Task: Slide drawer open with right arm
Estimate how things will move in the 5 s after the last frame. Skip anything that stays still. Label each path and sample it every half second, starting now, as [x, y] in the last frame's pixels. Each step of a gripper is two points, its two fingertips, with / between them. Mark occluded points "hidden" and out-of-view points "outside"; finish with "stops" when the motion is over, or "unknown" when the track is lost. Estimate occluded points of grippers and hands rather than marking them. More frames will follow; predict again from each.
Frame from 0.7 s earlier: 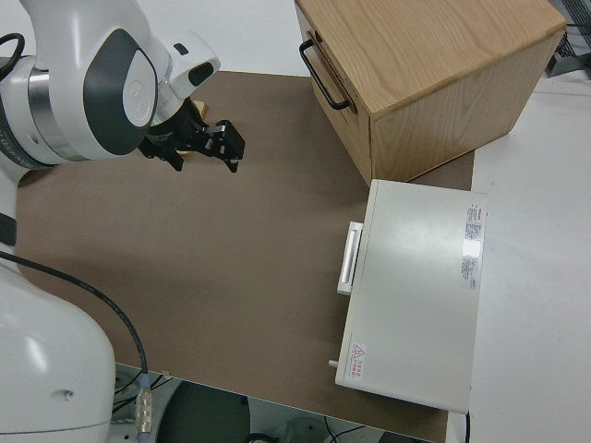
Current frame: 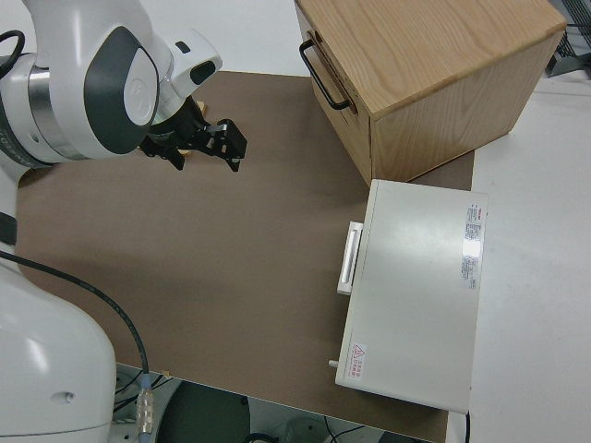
wooden drawer with black handle: [385, 57] [385, 57] [385, 57] [385, 57] [385, 57] [385, 57] [385, 57] [385, 57] [384, 58] [383, 58] [361, 68]
robot's right gripper: [236, 168]/[185, 166] [237, 166]/[185, 165] [236, 166]/[184, 164] [224, 156]/[180, 170] [228, 122]/[208, 156] [250, 121]/[248, 153] [268, 98]/[274, 129] [298, 73]/[304, 104] [324, 58]/[328, 87] [329, 72]/[329, 78] [309, 83]/[310, 88]

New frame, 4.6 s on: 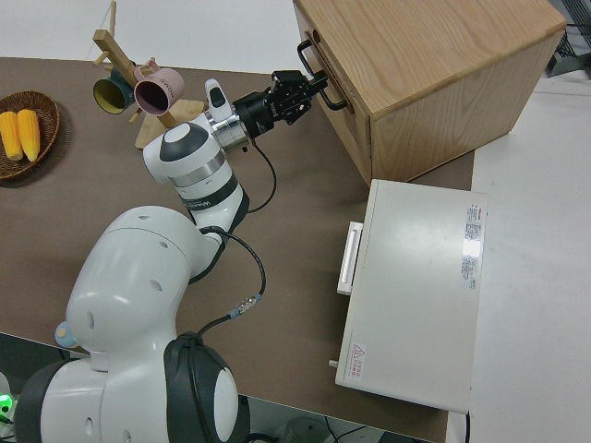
wooden drawer with black handle: [383, 58] [356, 71] [328, 84] [302, 96] [288, 104] [273, 111] stops
small green carton: hidden hidden hidden [288, 121] [273, 130] [258, 138] stops
robot's right gripper: [327, 73]/[328, 79] [303, 86]/[303, 91] [269, 104]/[270, 109] [235, 122]/[236, 127] [213, 135]/[215, 140] [201, 144]/[203, 148] [184, 140]/[191, 155] [166, 144]/[178, 168] [150, 167]/[157, 190] [143, 176]/[127, 191] [167, 179]/[130, 181]

